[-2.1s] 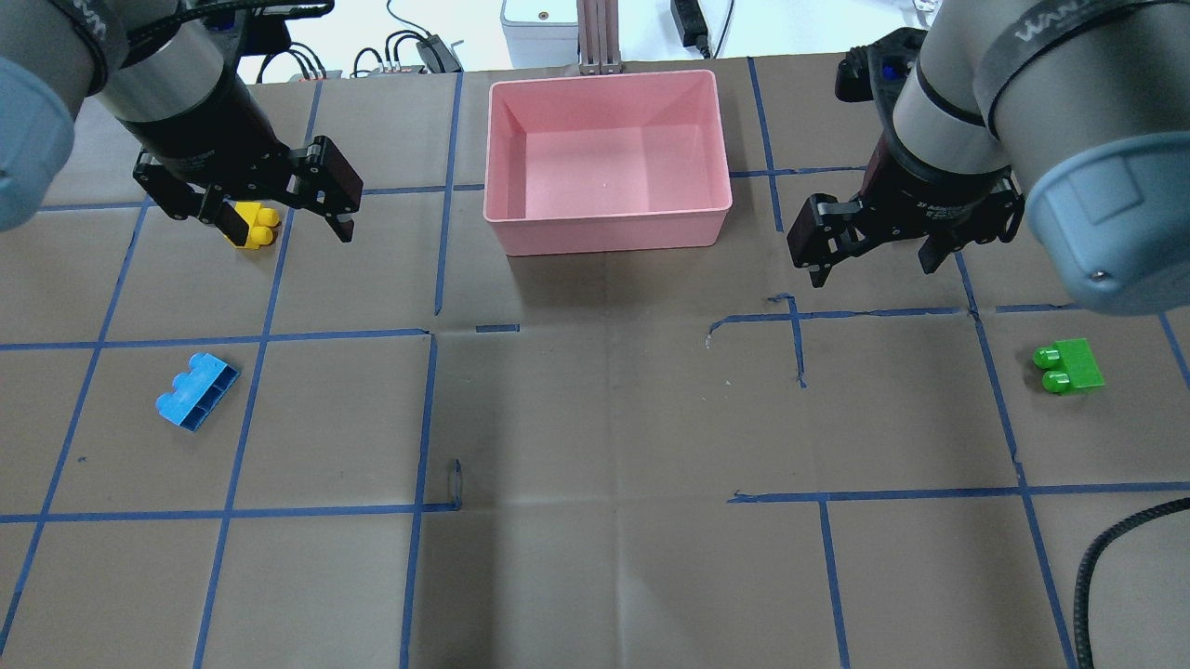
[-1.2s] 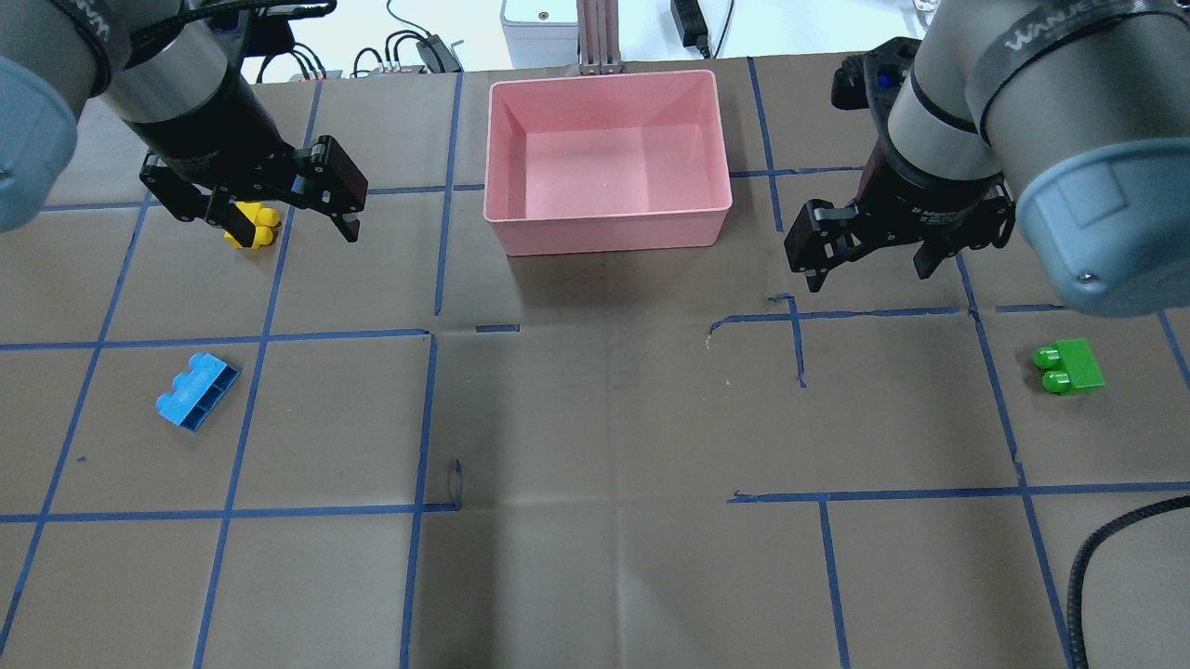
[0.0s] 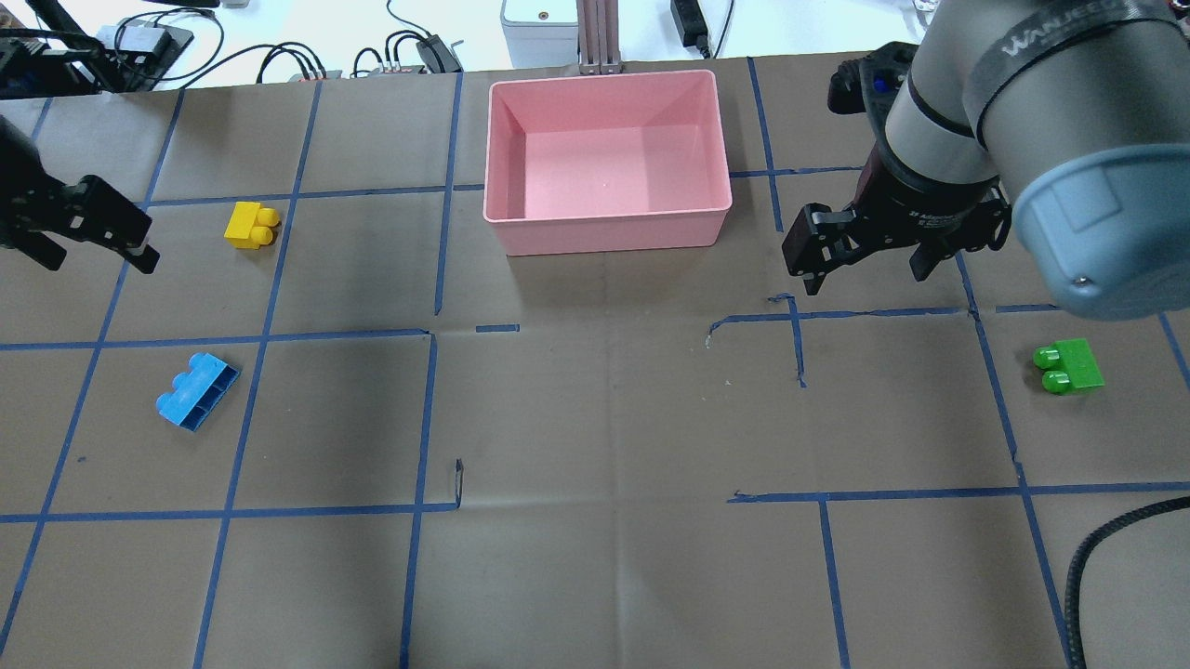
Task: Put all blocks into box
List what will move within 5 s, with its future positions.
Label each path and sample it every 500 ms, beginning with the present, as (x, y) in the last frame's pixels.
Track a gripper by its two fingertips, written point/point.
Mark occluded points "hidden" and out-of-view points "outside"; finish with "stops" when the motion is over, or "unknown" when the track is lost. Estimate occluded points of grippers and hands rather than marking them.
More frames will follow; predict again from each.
blue block: (195, 390) (195, 390) (195, 390) (195, 390) (195, 390) (195, 390) (195, 390) (195, 390) (195, 390) (175, 366) (224, 284)
green block: (1067, 366) (1067, 366) (1067, 366) (1067, 366) (1067, 366) (1067, 366) (1067, 366) (1067, 366) (1067, 366) (1070, 369) (1052, 320)
robot's left gripper: (68, 266)/(153, 268) outside/(54, 330) outside/(36, 344) (30, 291)/(73, 337) (103, 320)/(146, 363) (152, 336)/(195, 372) (178, 350)/(220, 384) (189, 363)/(230, 397) (197, 373)/(225, 396) (181, 355)/(210, 377) (135, 266)/(168, 284)
robot's right gripper: (812, 286)/(910, 274) (828, 282)/(925, 269) (977, 257)/(1071, 240) (1048, 276)/(1140, 267) (1034, 306)/(1115, 300) (1036, 334)/(1111, 329) (1045, 353)/(1118, 348) (1032, 370)/(1101, 365) (1031, 372)/(1096, 367) (1039, 372)/(1090, 369) (1065, 354)/(1112, 349)

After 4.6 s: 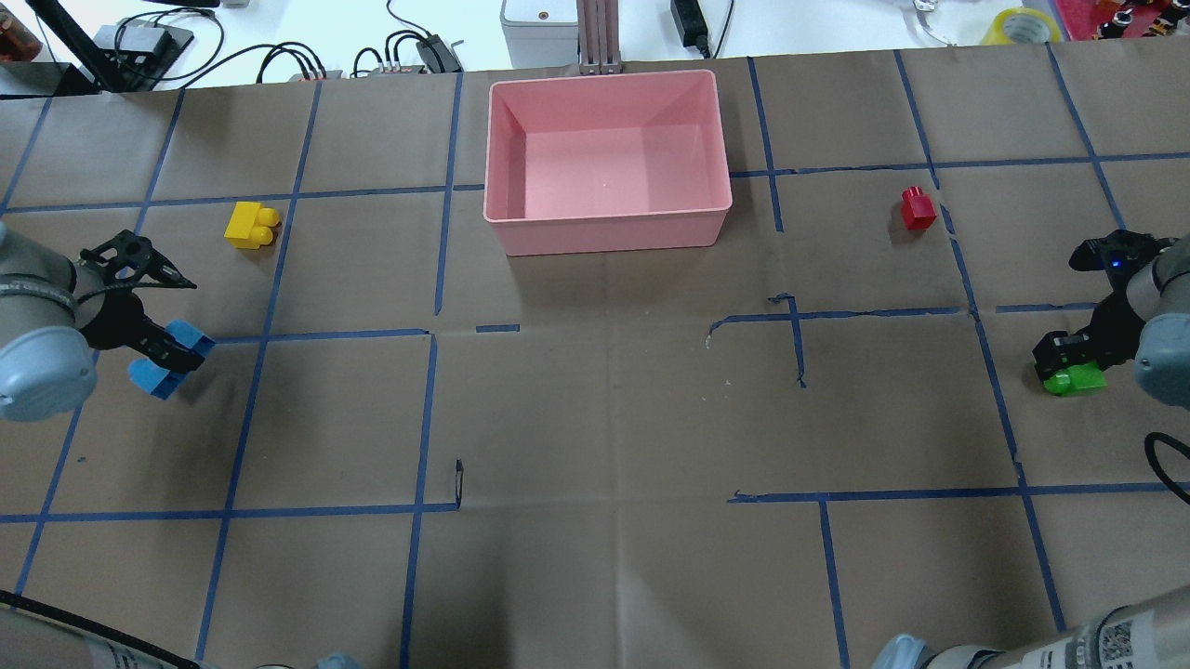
blue block: (169, 359) (241, 260) (313, 162) (396, 94) (510, 113) (552, 169) stops
green block: (1071, 370) (1046, 304) (1021, 238) (956, 177) (780, 131) (676, 126) (661, 158) (657, 194) stops
robot's left gripper: (171, 341)/(201, 363) (131, 237)/(166, 252) (220, 130)/(263, 135) (396, 77)/(442, 73) (497, 110)/(538, 105) (499, 115)/(553, 105) (435, 75)/(502, 61) (294, 72)/(362, 65) (157, 101)/(225, 105) (140, 121)/(204, 128) (190, 163)/(248, 170)
robot's right gripper: (1043, 373)/(1089, 369) (1079, 338)/(1128, 332) (1080, 231)/(1136, 227) (911, 180)/(966, 178) (747, 130)/(794, 131) (644, 123)/(687, 134) (614, 114)/(675, 137) (666, 104)/(730, 118) (831, 123)/(901, 118) (898, 159)/(965, 154) (885, 204)/(944, 201)

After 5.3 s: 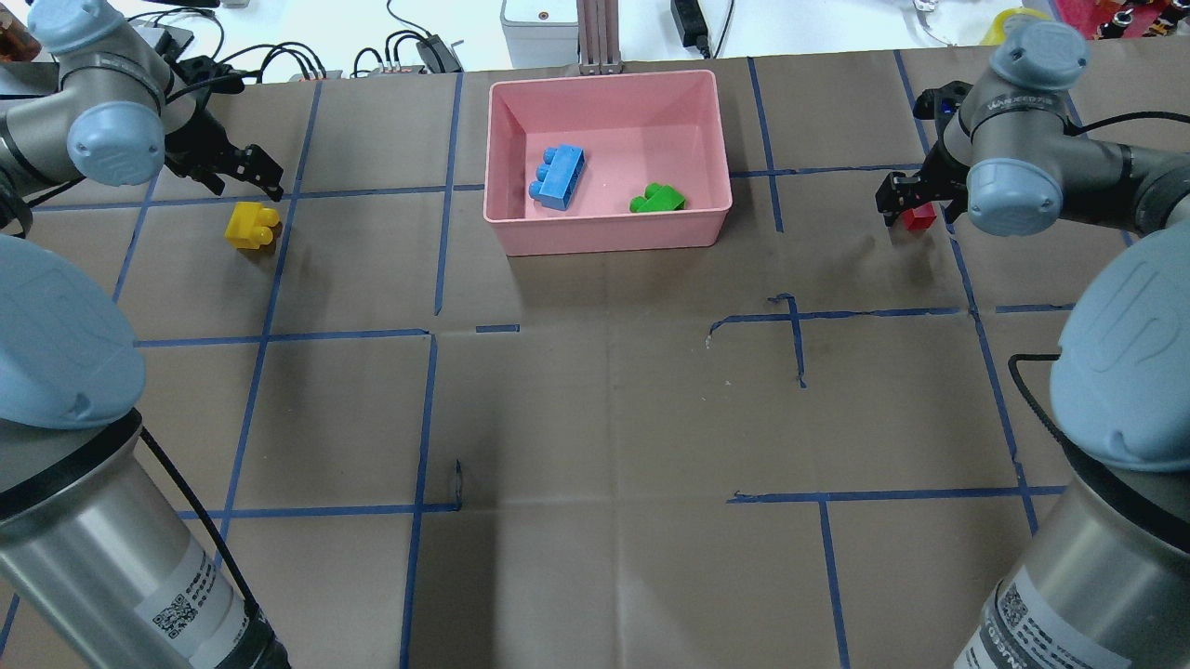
yellow block: (253, 225) (253, 225) (253, 225) (250, 221) (228, 196) (176, 147) (178, 111) (286, 97) (392, 88) (505, 96) (568, 128)
red block: (917, 208) (917, 208) (916, 206) (921, 189) (904, 138) (751, 119) (612, 128) (614, 180) (615, 208) stops
robot's left gripper: (220, 190)/(274, 196) (236, 213)/(287, 217) (235, 220)/(283, 223) (241, 225)/(275, 227) (226, 202)/(261, 205) (160, 146)/(202, 149) (167, 115)/(211, 115) (281, 104)/(325, 98) (374, 94)/(419, 87) (487, 103)/(530, 93) (546, 133)/(586, 124)
robot's right gripper: (890, 220)/(946, 218) (896, 215)/(946, 213) (897, 215)/(934, 214) (906, 198)/(929, 197) (907, 144)/(932, 143) (722, 120)/(748, 126) (587, 121)/(609, 130) (570, 118)/(614, 135) (596, 111)/(657, 131) (740, 147)/(810, 148) (793, 192)/(879, 181)

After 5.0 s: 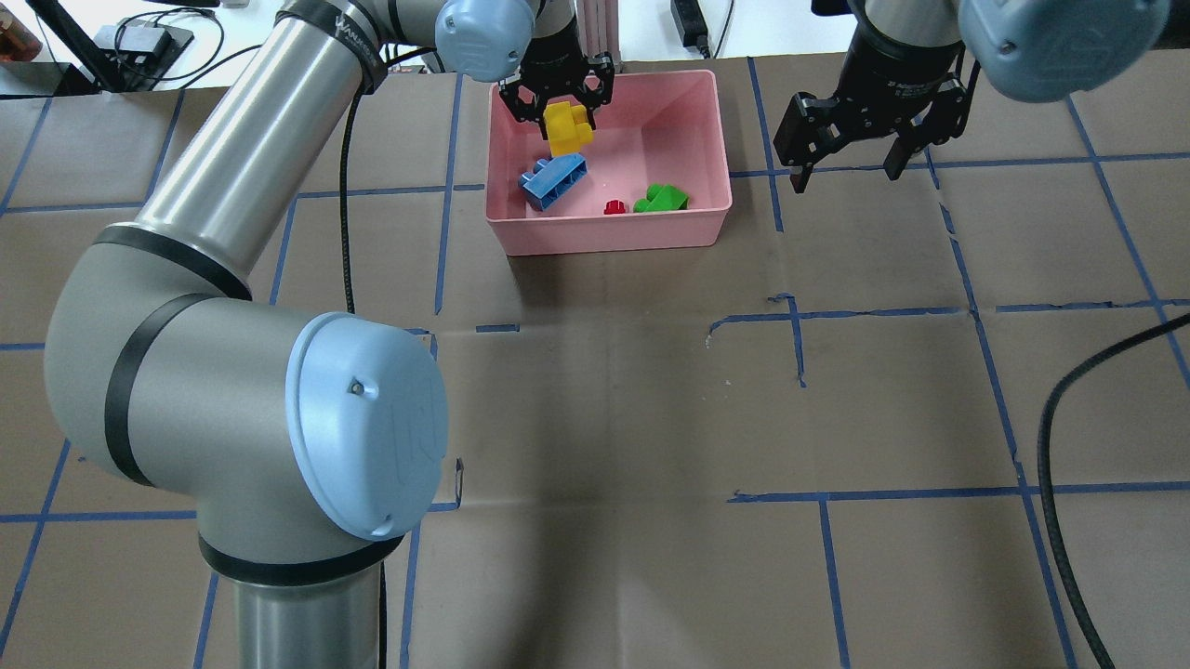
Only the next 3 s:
yellow block: (567, 126) (577, 149) (588, 171) (598, 193) stops
robot's left gripper: (545, 132)/(585, 123) (536, 130)/(598, 116) (465, 94)/(536, 83) (339, 135)/(419, 129) (293, 195)/(383, 192) (285, 207)/(377, 205) (287, 207)/(378, 205)
robot's right gripper: (796, 190)/(881, 179) (749, 257)/(845, 244) (803, 298)/(903, 292) (822, 286)/(923, 282) stops

